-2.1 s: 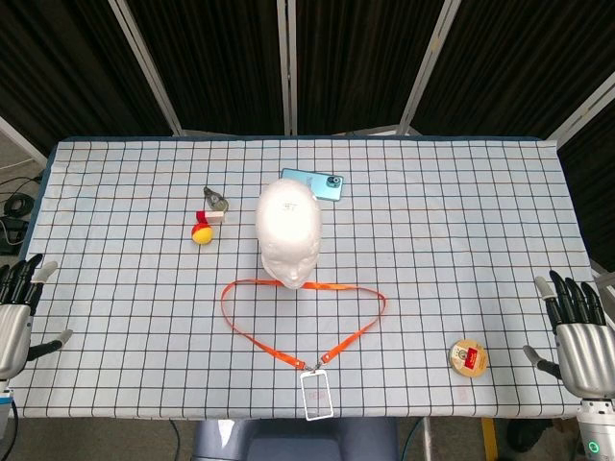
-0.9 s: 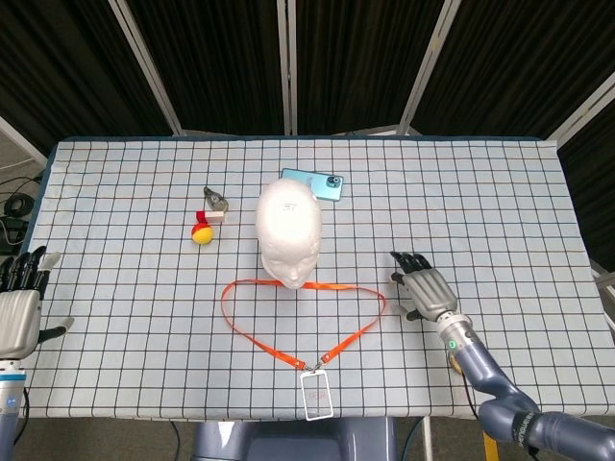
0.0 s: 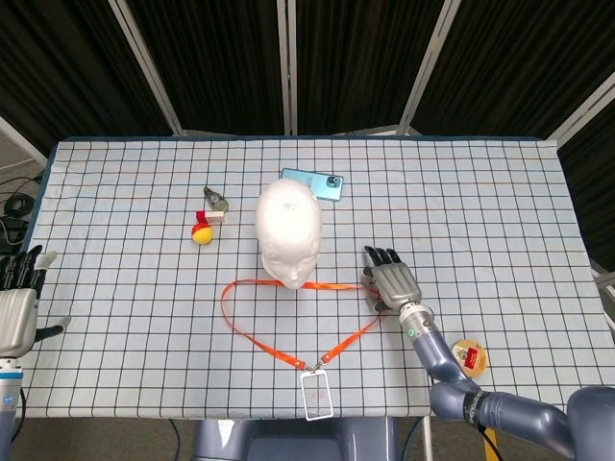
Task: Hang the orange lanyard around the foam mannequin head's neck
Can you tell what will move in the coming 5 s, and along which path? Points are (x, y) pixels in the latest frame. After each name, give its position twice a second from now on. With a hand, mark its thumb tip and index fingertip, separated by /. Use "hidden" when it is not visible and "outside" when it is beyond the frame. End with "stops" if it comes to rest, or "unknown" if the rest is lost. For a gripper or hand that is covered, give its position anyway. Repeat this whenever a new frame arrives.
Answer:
orange lanyard with badge holder: (307, 342) (307, 342) (307, 342) (307, 342) (307, 342) (307, 342) (307, 342) (304, 344) (299, 346) (290, 333) (283, 296)
left robot hand: (69, 319)/(55, 254) (69, 318)/(56, 252) (121, 290)/(121, 259) (192, 273)/(197, 256) (231, 279)/(235, 268) (238, 283)/(242, 276) (239, 284)/(242, 280) (232, 286)/(235, 284) (217, 292)/(220, 290) (211, 274)/(215, 272) (207, 244)/(211, 241)
right robot hand: (368, 299)/(365, 286) (370, 294)/(367, 289) (364, 298)/(361, 292) (362, 298)/(359, 291) (364, 293)/(361, 287) (368, 291)/(366, 286) (370, 291)/(368, 286) (367, 297)/(365, 292) (357, 308)/(354, 305) (340, 299)/(336, 296) (336, 271)/(333, 267)

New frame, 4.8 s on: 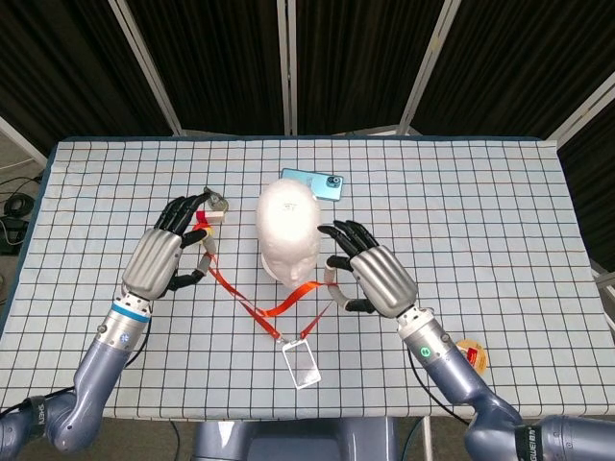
orange lanyard with badge holder: (283, 313) (283, 270) (288, 238) (291, 221) (300, 233) (307, 242) (307, 242) (307, 242) (307, 242) (307, 245) (307, 258)
left robot hand: (209, 255)/(212, 253) (206, 228)/(209, 225) (209, 198)/(213, 195) (206, 179)/(209, 175) (224, 204)/(211, 136) (200, 197)/(193, 132) (129, 255)/(118, 189) (82, 302)/(69, 234) (82, 303)/(70, 236) (83, 303)/(71, 236) (86, 304)/(76, 237)
right robot hand: (332, 286)/(328, 282) (343, 248)/(340, 244) (356, 196)/(353, 192) (369, 170)/(367, 166) (365, 183)/(378, 131) (392, 188)/(395, 139) (402, 246)/(388, 212) (386, 291)/(360, 268) (343, 301)/(321, 280) (341, 303)/(325, 292) (350, 339)/(326, 327)

